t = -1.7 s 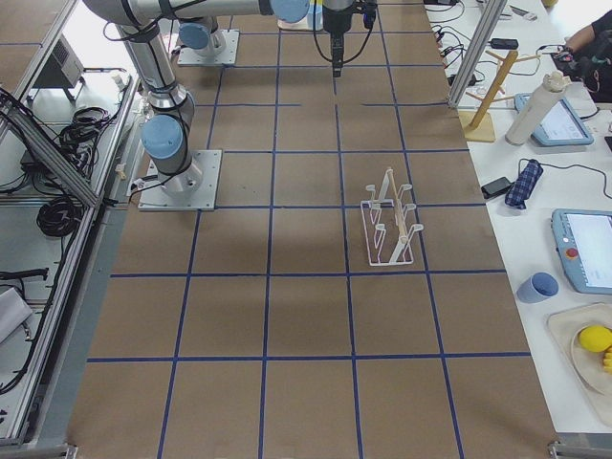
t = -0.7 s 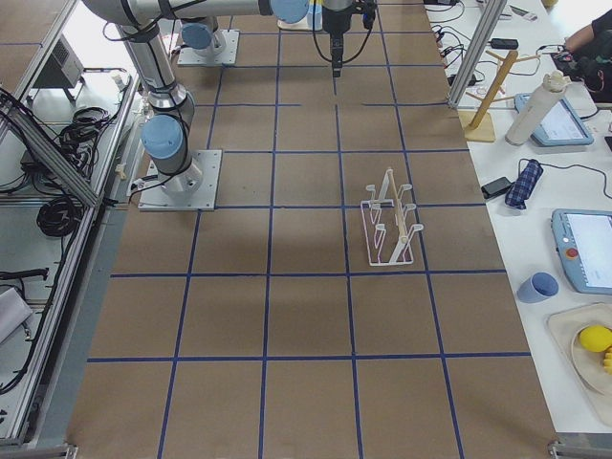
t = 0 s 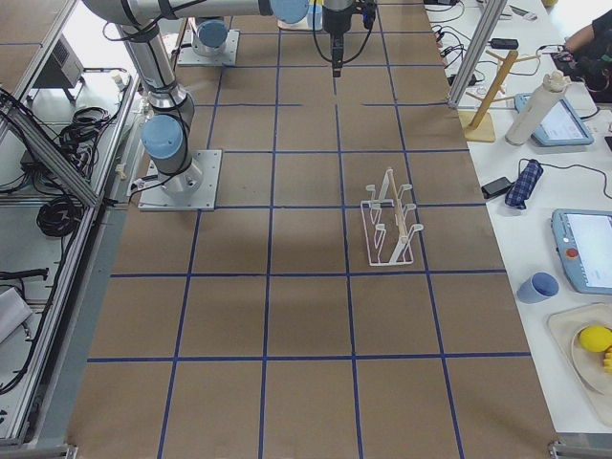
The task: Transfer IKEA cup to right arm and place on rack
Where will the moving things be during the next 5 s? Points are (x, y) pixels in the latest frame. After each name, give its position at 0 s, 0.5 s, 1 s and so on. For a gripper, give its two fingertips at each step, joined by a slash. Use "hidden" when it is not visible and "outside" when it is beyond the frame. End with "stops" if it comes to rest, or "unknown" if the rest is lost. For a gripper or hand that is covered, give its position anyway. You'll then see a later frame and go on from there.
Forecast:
robot's left gripper: outside outside/(327, 4) (329, 4)/(319, 10) (328, 8)/(317, 14) (326, 11)/(317, 17) (322, 16)/(319, 17) (322, 12)/(321, 13) outside (318, 1)/(318, 1) (313, 12)/(313, 12) (310, 18)/(310, 17)
robot's right gripper: (336, 58)/(337, 77) (336, 58)/(336, 77) (336, 58)/(336, 77) (336, 57)/(337, 76) (337, 57)/(337, 76) (336, 57)/(337, 76) (336, 57)/(337, 76) (337, 57)/(337, 76) (339, 56)/(337, 77) (336, 53)/(329, 79) (324, 35)/(312, 65)

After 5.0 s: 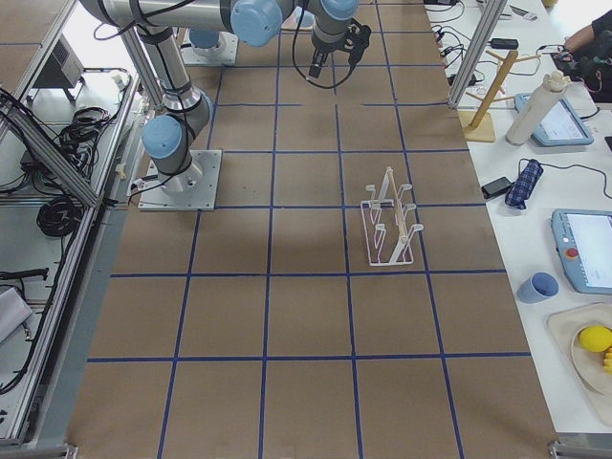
robot's right gripper: (324, 35)/(312, 65) (318, 10)/(300, 39) outside/(290, 25) (320, 6)/(293, 24) (328, 18)/(300, 32) (327, 19)/(299, 32) (323, 16)/(295, 30) (318, 12)/(291, 26) (317, 11)/(292, 24) (314, 12)/(295, 22) (320, 16)/(301, 25)

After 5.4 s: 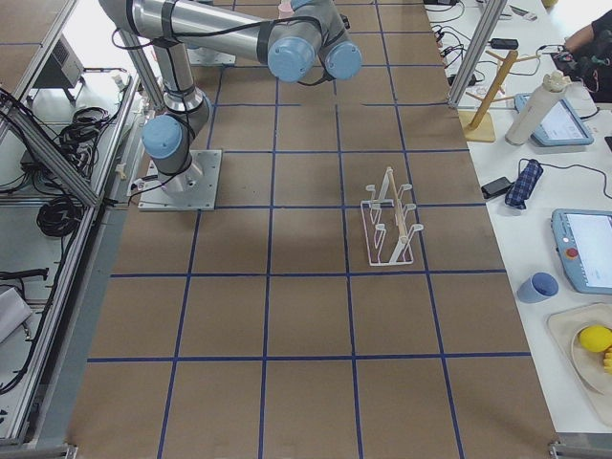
light blue cup: hidden hidden (326, 102) (339, 134) (352, 165) (361, 175) (369, 180) (373, 186) (371, 192) stops
robot's left gripper: (311, 32)/(310, 12) (313, 33)/(313, 14) (315, 33)/(315, 16) (322, 39)/(324, 30) (328, 24)/(326, 30) outside/(329, 10) outside stops
robot's right gripper: (329, 26)/(310, 36) (330, 54)/(313, 68) (331, 93)/(319, 109) (342, 127)/(334, 143) (356, 153)/(352, 168) (367, 165)/(364, 180) (373, 169)/(371, 184) (375, 170)/(373, 185) (376, 163)/(374, 185) (362, 117)/(363, 139) (337, 61)/(341, 81)

